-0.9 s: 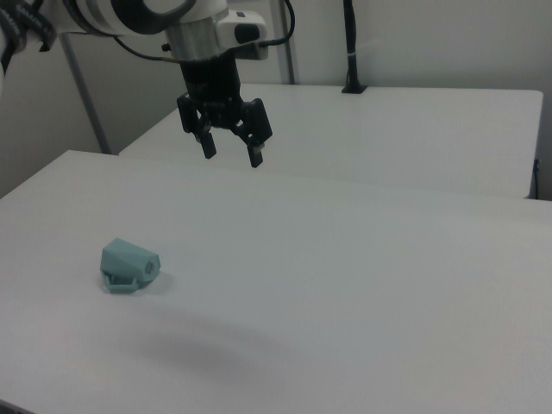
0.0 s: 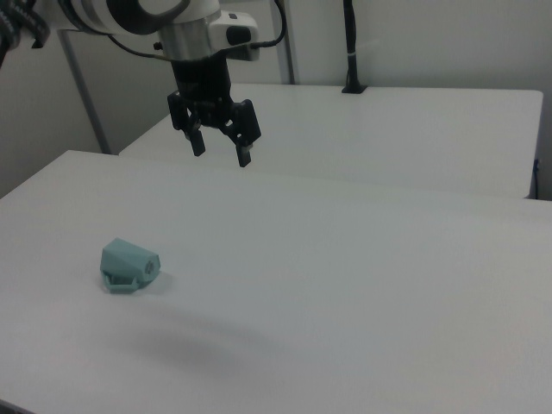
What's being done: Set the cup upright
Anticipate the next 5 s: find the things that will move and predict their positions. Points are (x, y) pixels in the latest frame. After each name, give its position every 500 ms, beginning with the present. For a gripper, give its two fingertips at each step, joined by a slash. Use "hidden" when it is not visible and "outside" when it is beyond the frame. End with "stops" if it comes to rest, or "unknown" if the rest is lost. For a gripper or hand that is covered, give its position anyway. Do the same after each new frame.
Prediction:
gripper: (245, 162)/(203, 153) (236, 162)/(195, 150) (179, 148)/(144, 144) (114, 157)/(91, 167) (100, 181)/(83, 199) (100, 202)/(84, 220) (100, 215)/(84, 234) (110, 230)/(99, 249) (119, 236)/(111, 256) (127, 246)/(121, 262) (131, 245)/(130, 248)

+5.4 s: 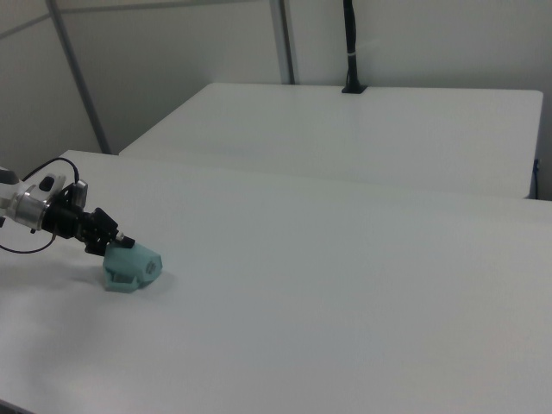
teal hexagonal cup: (132, 267) (128, 249) (138, 239) (172, 240) (206, 242) (225, 247) (224, 257) (222, 267) stops
gripper: (131, 245)/(130, 249) (130, 239)/(129, 242) (130, 209)/(130, 209) (155, 179)/(154, 179) (217, 222)/(216, 221) (249, 256)/(248, 254) (242, 271)/(240, 270) (240, 274)/(239, 273) (247, 278)/(231, 265) (244, 227)/(214, 206) (241, 165)/(200, 148)

